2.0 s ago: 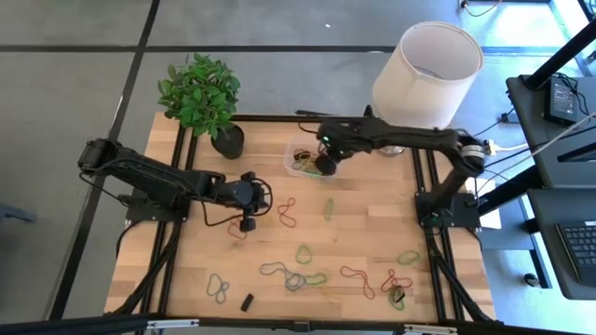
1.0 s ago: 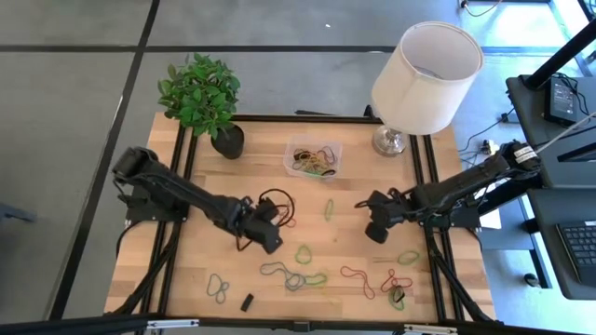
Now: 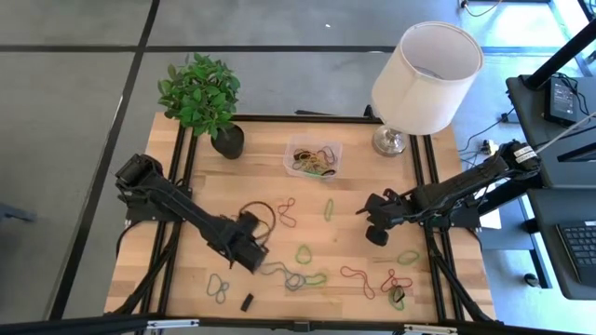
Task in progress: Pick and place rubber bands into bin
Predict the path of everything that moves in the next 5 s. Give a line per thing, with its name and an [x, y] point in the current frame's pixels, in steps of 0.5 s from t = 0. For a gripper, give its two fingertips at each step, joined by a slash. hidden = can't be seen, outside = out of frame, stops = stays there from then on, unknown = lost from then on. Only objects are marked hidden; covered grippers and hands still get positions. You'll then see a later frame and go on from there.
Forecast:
red rubber band: hidden hidden [237, 229] [238, 229] hidden hidden hidden hidden [317, 156] stops
robot's left gripper: [248, 238]/[248, 238] [228, 228]/[235, 230] [233, 219]/[243, 220] [238, 224]/[239, 224] [254, 213]/[254, 213] [292, 158]/[292, 159] [316, 152]/[316, 152] [310, 158]/[310, 158] [310, 152]/[313, 158] [300, 149]/[303, 152] [280, 179]/[280, 179]
robot's right gripper: [368, 221]/[368, 220] [367, 221]/[367, 220] [364, 222]/[364, 221] [362, 223]/[362, 222] [361, 223]/[361, 222] [359, 217]/[359, 217] [354, 208]/[354, 208] [352, 206]/[352, 206] [352, 203]/[352, 203] [353, 207]/[353, 206] [359, 210]/[359, 209]

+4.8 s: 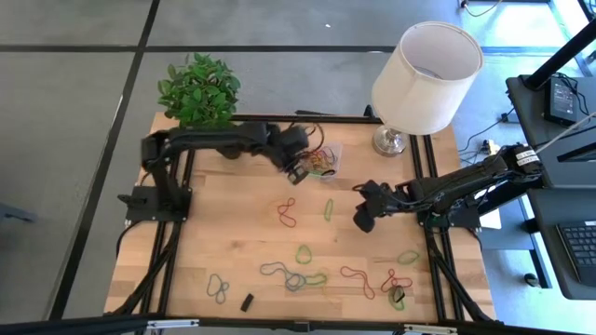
robot's left gripper: [294, 165]/[294, 165] [263, 191]/[263, 191] [247, 205]/[247, 205] [246, 211]/[246, 211] [251, 211]/[251, 211] [254, 211]/[254, 211] [253, 213]/[253, 213] [253, 213]/[253, 213] [254, 209]/[254, 209] [256, 198]/[256, 198] [257, 199]/[257, 199]
robot's right gripper: [356, 209]/[357, 208] [359, 217]/[359, 217] [370, 244]/[370, 244] [397, 294]/[403, 293] [403, 296]/[410, 294] [401, 295]/[401, 295] [383, 268]/[383, 268] [324, 205]/[324, 205] [303, 148]/[303, 148] [308, 156]/[309, 155] [308, 158]/[312, 154]

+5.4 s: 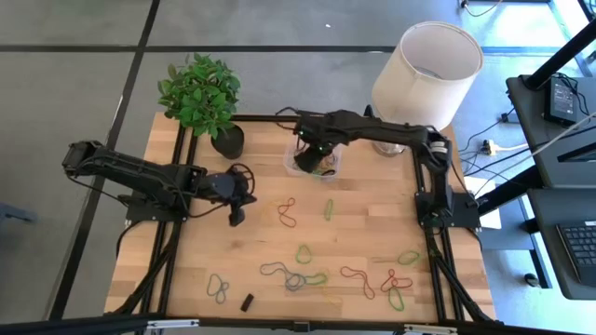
yellow rubber band: [274, 206] [274, 206] hidden hidden hidden hidden hidden hidden hidden [313, 159] hidden
robot's left gripper: [257, 200]/[257, 200] [256, 207]/[256, 207] [270, 205]/[271, 207] [268, 195]/[271, 199] [267, 202]/[269, 205] [274, 207]/[274, 207] [290, 189]/[290, 189] [311, 155]/[311, 155] [316, 155]/[316, 155] [311, 150]/[312, 153] [314, 144]/[315, 150]
robot's right gripper: [313, 157]/[317, 153] [333, 199]/[338, 195] [366, 221]/[368, 219] [366, 226]/[367, 224] [365, 228]/[366, 226] [365, 228]/[366, 226] [365, 227]/[366, 225] [363, 225]/[364, 223] [361, 224]/[363, 223] stops

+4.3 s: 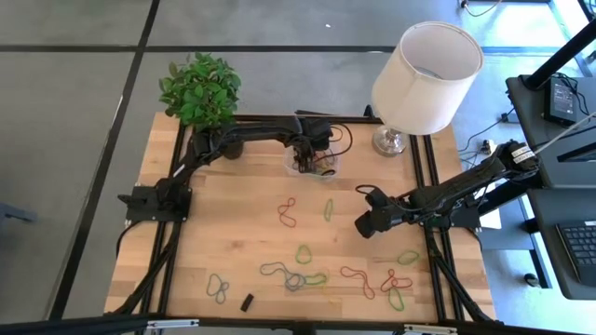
red rubber band: [359, 280] [359, 280] [359, 280] [359, 280] [359, 280] [359, 280] [359, 280] [360, 282] hidden hidden [312, 156]
robot's left gripper: [310, 153]/[310, 153] [313, 150]/[313, 156] [316, 146]/[317, 149] [299, 191]/[299, 191] [281, 205]/[281, 205] [260, 201]/[260, 201] [256, 204]/[256, 204] [255, 209]/[255, 209] [256, 207]/[256, 207] [259, 192]/[259, 192] [259, 182]/[259, 182]
robot's right gripper: [360, 220]/[362, 219] [360, 219]/[362, 218] [360, 219]/[362, 218] [359, 220]/[360, 220] [355, 223]/[355, 223] [356, 264]/[358, 261] [360, 280]/[366, 273] [361, 276]/[362, 275] [340, 241]/[340, 241] [309, 162]/[309, 162] [314, 150]/[314, 150]

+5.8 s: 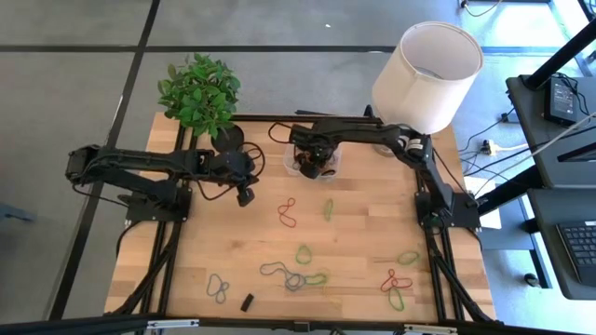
robot's left gripper: [258, 181]/[258, 181] [253, 194]/[253, 194] [244, 212]/[244, 212] [232, 226]/[232, 226] [221, 253]/[223, 254] [215, 281]/[222, 285] [219, 287]/[225, 290] [229, 283]/[229, 283] [253, 232]/[253, 232] [294, 168]/[294, 168] [313, 152]/[313, 152]
robot's right gripper: [320, 162]/[322, 159] [322, 158]/[324, 156] [345, 205]/[346, 205] [367, 223]/[367, 223] [365, 224]/[365, 224] [361, 225]/[362, 225] [360, 226]/[360, 225] [359, 226]/[359, 226] [355, 224]/[355, 224] [354, 223]/[355, 222] [352, 211]/[352, 211]

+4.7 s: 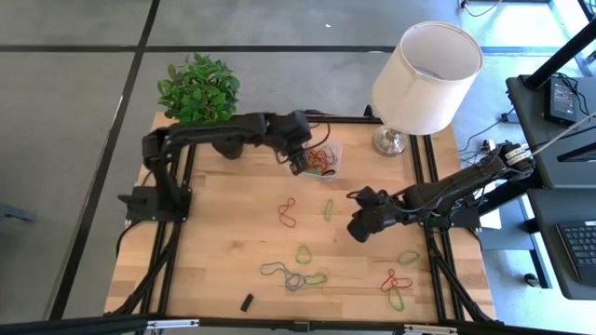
robot's left gripper: [303, 153]/[303, 154] [313, 158]/[313, 158] [309, 163]/[310, 165] [310, 150]/[313, 154] [312, 161]/[312, 161] [299, 205]/[299, 205] [269, 212]/[269, 212] [251, 212]/[251, 212] [248, 215]/[248, 215] [252, 202]/[252, 202] [255, 190]/[255, 190]
robot's right gripper: [353, 217]/[353, 216] [351, 209]/[352, 209] [351, 207]/[352, 206] [353, 207]/[353, 206] [356, 212]/[356, 212] [347, 211]/[347, 211] [328, 207]/[328, 207] [323, 212]/[331, 210] [327, 216]/[331, 215] [332, 203]/[332, 203] [320, 155]/[320, 155]

